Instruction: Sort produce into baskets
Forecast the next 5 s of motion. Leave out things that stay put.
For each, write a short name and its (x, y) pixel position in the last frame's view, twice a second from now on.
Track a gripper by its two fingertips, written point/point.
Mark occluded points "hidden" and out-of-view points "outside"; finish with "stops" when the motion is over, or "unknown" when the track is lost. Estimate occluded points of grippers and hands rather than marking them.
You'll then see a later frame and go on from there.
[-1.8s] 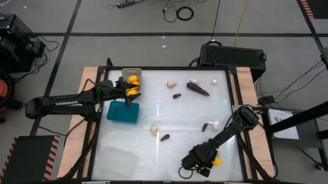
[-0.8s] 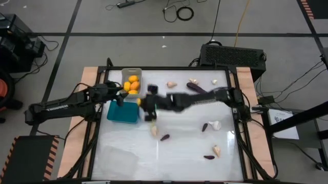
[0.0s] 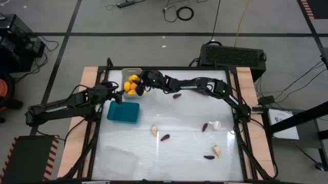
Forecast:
yellow lemon: (135, 78) (136, 89) stops
robot's left gripper: (118, 87)/(125, 91) (118, 81)/(125, 85) (132, 91)/(134, 98) (142, 107)/(139, 117) (153, 120)/(153, 129) (153, 124)/(153, 134) (155, 124)/(155, 133) (155, 124)/(154, 134) (156, 126)/(156, 132) (138, 112)/(139, 118) (126, 108)/(128, 114)
robot's right gripper: (133, 80)/(136, 76) (134, 80)/(139, 74) (167, 104)/(168, 96) (175, 128)/(177, 118) (177, 138)/(178, 128) (182, 148)/(182, 138) stops

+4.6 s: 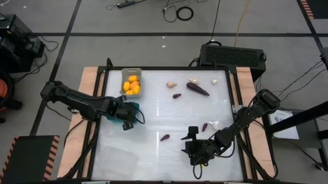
white garlic bulb: (215, 125) hidden hidden hidden hidden hidden hidden hidden hidden (149, 115) (131, 111)
robot's left gripper: (132, 110)/(133, 116) (126, 107)/(128, 114) (126, 106)/(129, 115) (152, 107)/(154, 117) (158, 110)/(159, 121) (158, 107)/(159, 118) (143, 87)/(149, 96) (135, 85)/(142, 91) (131, 80)/(139, 86) (124, 75)/(132, 81) (123, 77)/(131, 83)
robot's right gripper: (181, 149)/(181, 139) (181, 149)/(181, 139) (191, 136)/(191, 126) (215, 127)/(220, 119) (218, 127)/(222, 118) (215, 128)/(219, 118) (217, 130)/(220, 120) (218, 127)/(220, 120) (182, 123)/(183, 116) (146, 118)/(147, 110) (126, 114)/(128, 107)

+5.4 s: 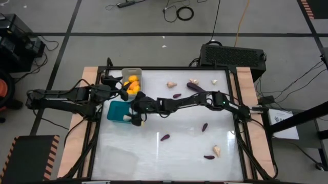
beige garlic bulb: (171, 84) (171, 84) (171, 84) (171, 84) (171, 84) (171, 84) (171, 84) (172, 82) (157, 88) (141, 93) hidden
robot's left gripper: (123, 77)/(130, 83) (128, 80)/(134, 88) (150, 77)/(155, 87) (168, 75)/(172, 82) (171, 77)/(175, 84) (169, 79)/(172, 86) (169, 79)/(171, 85) (169, 79)/(171, 83) (163, 80)/(165, 85) (132, 91)/(135, 95) (120, 104)/(124, 107)
robot's right gripper: (125, 113)/(128, 103) (153, 113)/(152, 101) (175, 118)/(178, 108) (179, 118)/(183, 107) (182, 124)/(185, 113) (183, 126)/(185, 115) (183, 126)/(185, 115) (183, 126)/(185, 115) (182, 122)/(184, 111) stops

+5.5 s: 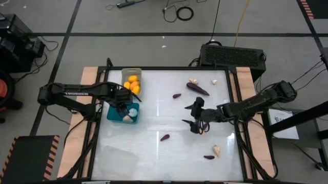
pinkish garlic bulb: (194, 82) (194, 82) (194, 82) (194, 82) hidden hidden hidden hidden hidden (130, 114) (132, 114)
robot's left gripper: (120, 102)/(123, 108) (137, 94)/(141, 102) (151, 80)/(154, 89) (151, 85)/(152, 94) (147, 87)/(148, 96) (147, 87)/(148, 96) (146, 87)/(148, 96) (143, 81)/(146, 90) (139, 79)/(143, 87) stops
robot's right gripper: (182, 119)/(184, 108) (182, 109)/(186, 98) (194, 85)/(202, 78) (199, 76)/(209, 74) (191, 81)/(200, 79) (191, 83)/(199, 81) (190, 80)/(193, 79) (166, 89)/(169, 86) (144, 111)/(144, 107) (129, 116)/(129, 112) (129, 117)/(130, 109)

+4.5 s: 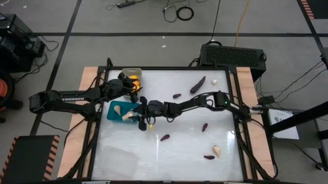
robot's right gripper: (129, 116)/(129, 112) (129, 117)/(130, 109) (155, 110)/(155, 100) (197, 85)/(203, 78) (210, 84)/(216, 79) (212, 85)/(218, 81) (214, 87)/(218, 83) (215, 86)/(218, 84) (213, 85)/(219, 79) stops

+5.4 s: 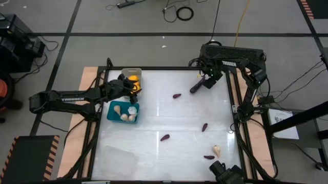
small white garlic bulb: hidden hidden hidden hidden (134, 104) (132, 108) (133, 118) stops
robot's left gripper: (138, 81)/(142, 89) (138, 81)/(142, 89) (138, 81)/(142, 89) (137, 78)/(142, 86) (124, 71)/(130, 78) (124, 72)/(130, 79) (126, 74)/(132, 81) (130, 78)/(134, 87) (132, 81)/(135, 90) (141, 87)/(142, 97) (145, 86)/(145, 96)
robot's right gripper: (214, 84)/(216, 82) (214, 83)/(217, 80) (192, 88)/(195, 86) (157, 97)/(159, 93) (141, 103)/(142, 99) (128, 109)/(129, 104) (129, 116)/(130, 108) (161, 116)/(163, 109) (197, 135)/(201, 127) (215, 157)/(218, 148) (217, 153)/(222, 145)

